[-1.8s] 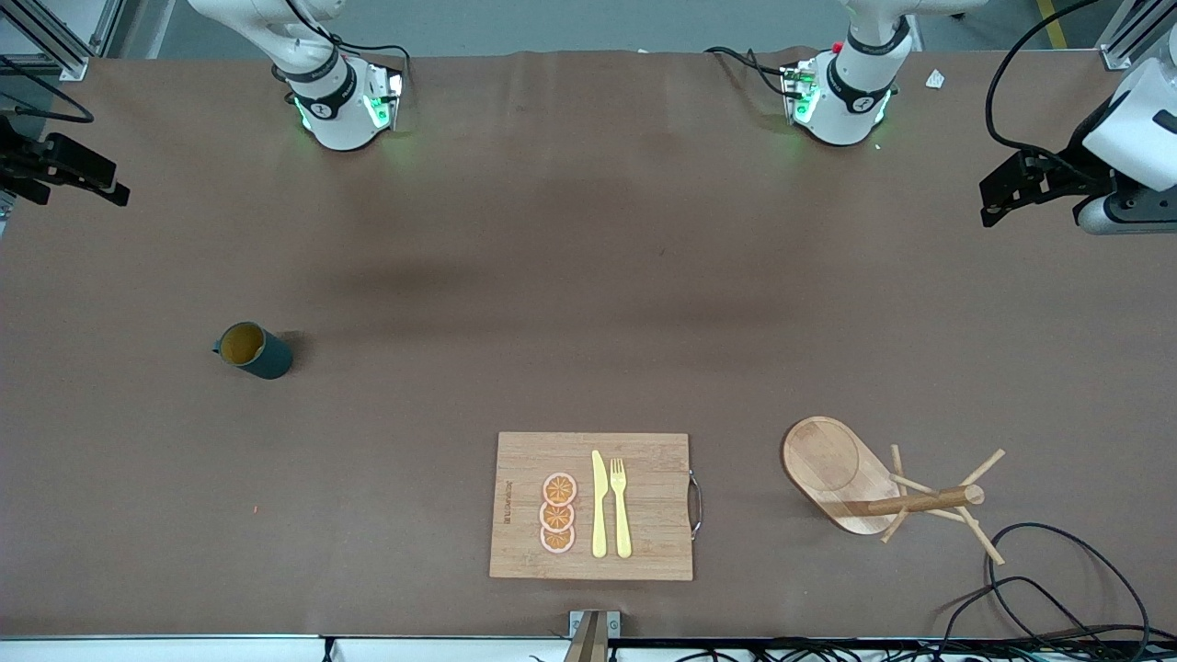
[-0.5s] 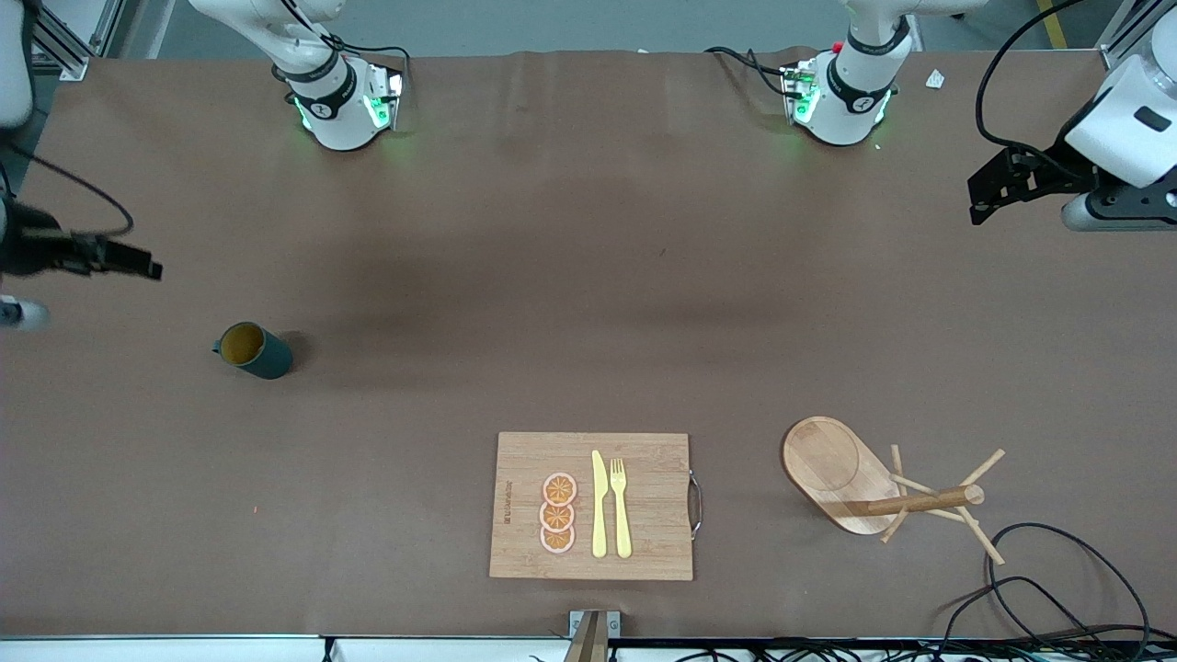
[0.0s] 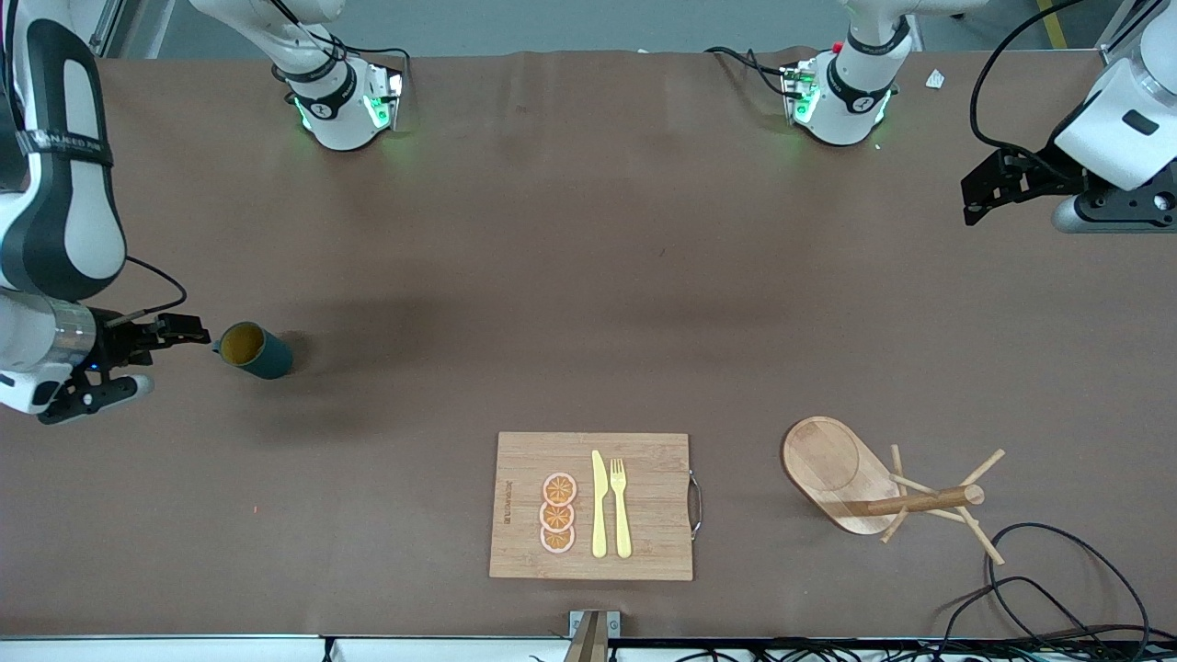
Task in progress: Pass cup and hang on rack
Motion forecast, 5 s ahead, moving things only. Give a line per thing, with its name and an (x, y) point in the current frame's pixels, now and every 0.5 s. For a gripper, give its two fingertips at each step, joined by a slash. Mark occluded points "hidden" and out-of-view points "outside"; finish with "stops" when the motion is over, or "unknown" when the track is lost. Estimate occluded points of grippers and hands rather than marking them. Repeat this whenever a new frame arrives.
dark teal cup with yellow interior: (256, 349) (256, 349) (257, 349) (260, 349) (275, 339) (348, 318) (452, 296) (543, 282) (588, 294) (599, 301) (600, 302)
robot's right gripper: (151, 357)/(205, 337) (182, 368)/(226, 338) (202, 375)/(241, 345) (227, 367)/(243, 354) (239, 350)/(241, 349) (310, 326)/(312, 326) (432, 296)/(435, 295) (521, 282)/(523, 282) (567, 294)/(569, 294) (578, 301)/(580, 300) (568, 305)/(589, 302)

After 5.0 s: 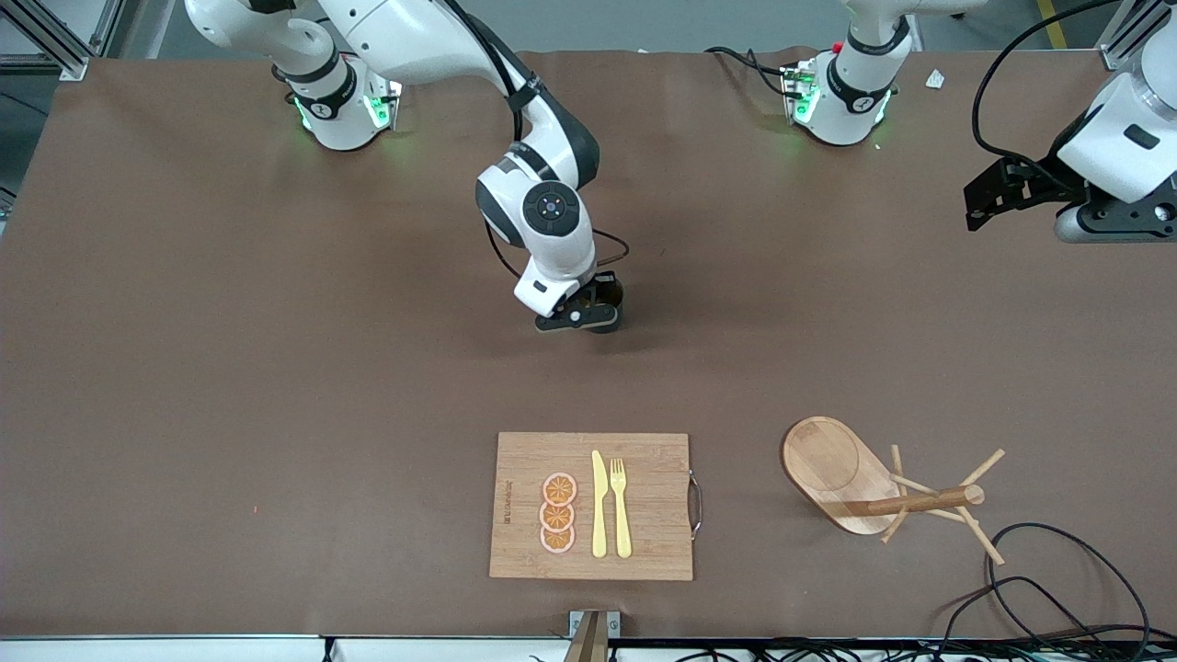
robot's left gripper: (970, 226)/(1053, 225) (959, 226)/(1041, 223) (862, 237)/(936, 223) (757, 255)/(822, 235) (661, 256)/(719, 233) (591, 269)/(640, 244) (553, 274)/(596, 249) (550, 288)/(586, 264) (563, 305)/(594, 284) stops
robot's right gripper: (567, 306)/(590, 302) (555, 308)/(605, 301) (456, 320)/(512, 308) (291, 335)/(349, 320) (149, 332)/(209, 319) (113, 330)/(178, 316) (86, 332)/(155, 320) (74, 335)/(145, 323) (69, 336)/(141, 324) (59, 316)/(132, 309) (75, 282)/(142, 286)

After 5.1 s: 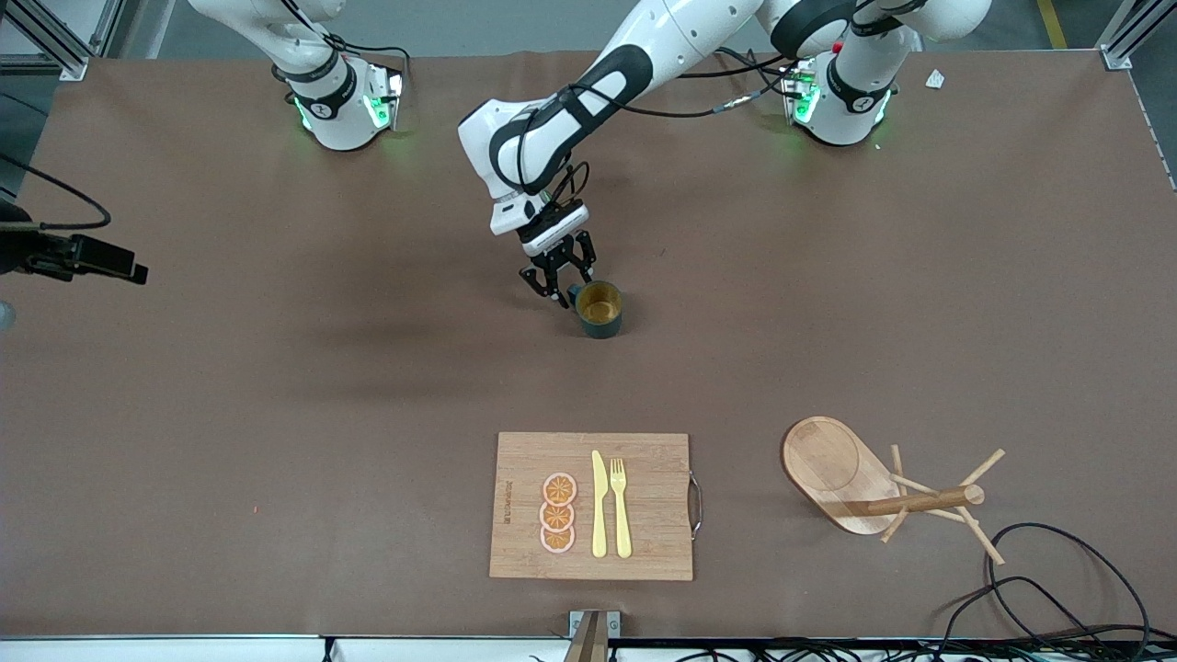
dark teal cup with yellow interior: (598, 309) (599, 311) (601, 311) (601, 311) (601, 302) (642, 291) (702, 310) (773, 350) (818, 393) (851, 432) (859, 451)
robot's left gripper: (567, 305)/(591, 287) (570, 309)/(593, 291) (574, 306)/(589, 294) (578, 303)/(586, 296) (571, 295)/(579, 288) (599, 282)/(608, 272) (665, 297)/(674, 286) (746, 336)/(753, 324) (806, 381)/(810, 368) (852, 422)/(853, 409) (869, 448)/(867, 435)
robot's right gripper: (74, 274)/(142, 277) (96, 252)/(165, 256) (74, 225)/(145, 230) (50, 204)/(123, 208) (55, 198)/(126, 202) (58, 189)/(130, 193) (55, 194)/(131, 196) (48, 201)/(125, 198) stops

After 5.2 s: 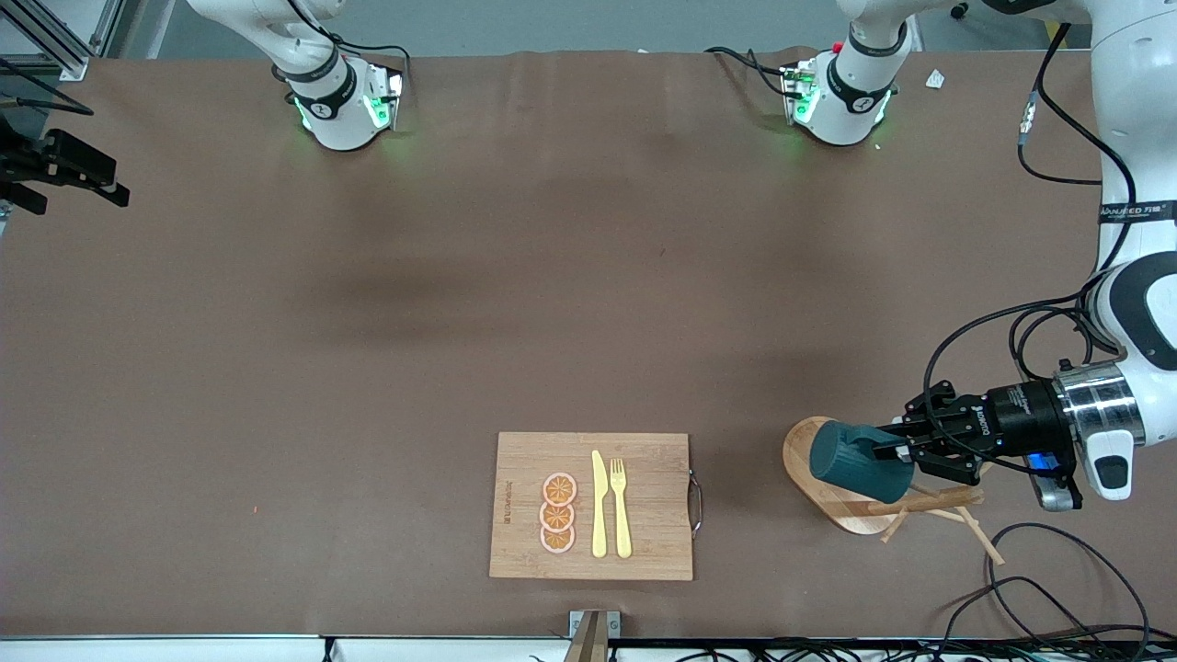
dark teal cup with yellow interior: (863, 460) (874, 469) (883, 475) (891, 481) stops
robot's left gripper: (873, 453)/(871, 440) (886, 460)/(884, 448) (900, 468)/(896, 455) (911, 474)/(906, 461) (914, 476)/(910, 464) (914, 477)/(909, 465) (914, 477)/(909, 465) (926, 490)/(911, 453) (946, 480)/(935, 431) (918, 395)/(953, 364) (938, 323)/(999, 300)

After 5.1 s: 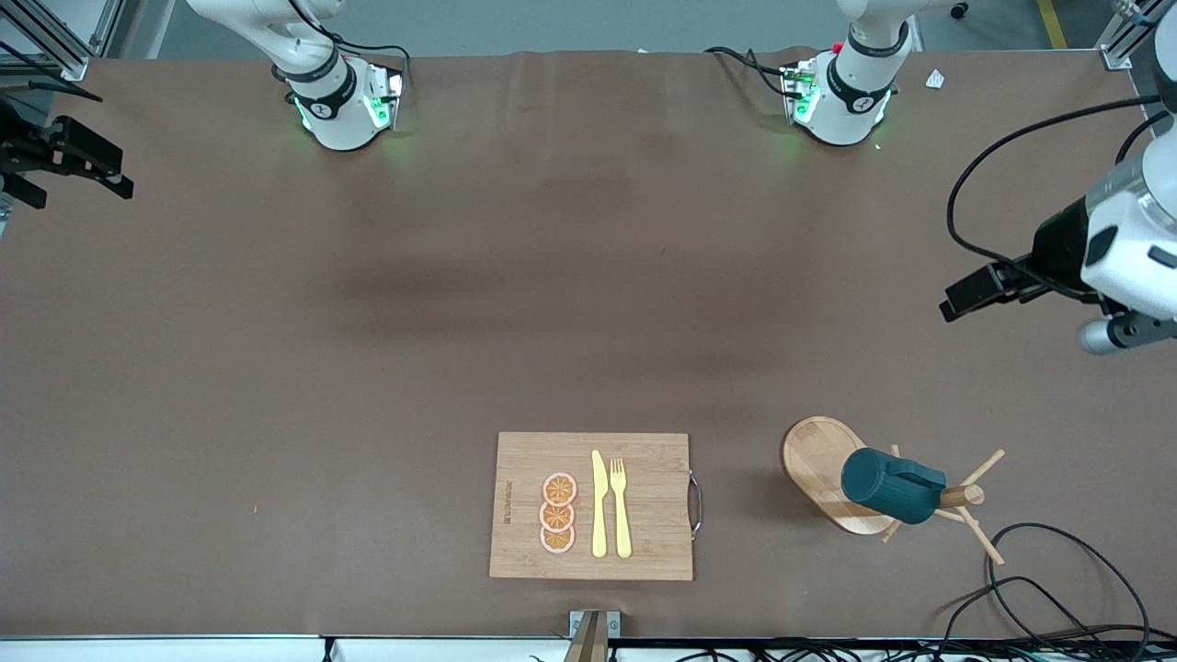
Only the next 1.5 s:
robot's left gripper: (946, 314)/(1014, 297) (968, 250)/(1048, 245) (961, 212)/(1038, 207) (968, 211)/(1047, 207)
robot's right gripper: (47, 200)/(128, 191) (61, 193)/(143, 182) (67, 193)/(148, 180) (91, 215)/(171, 200)

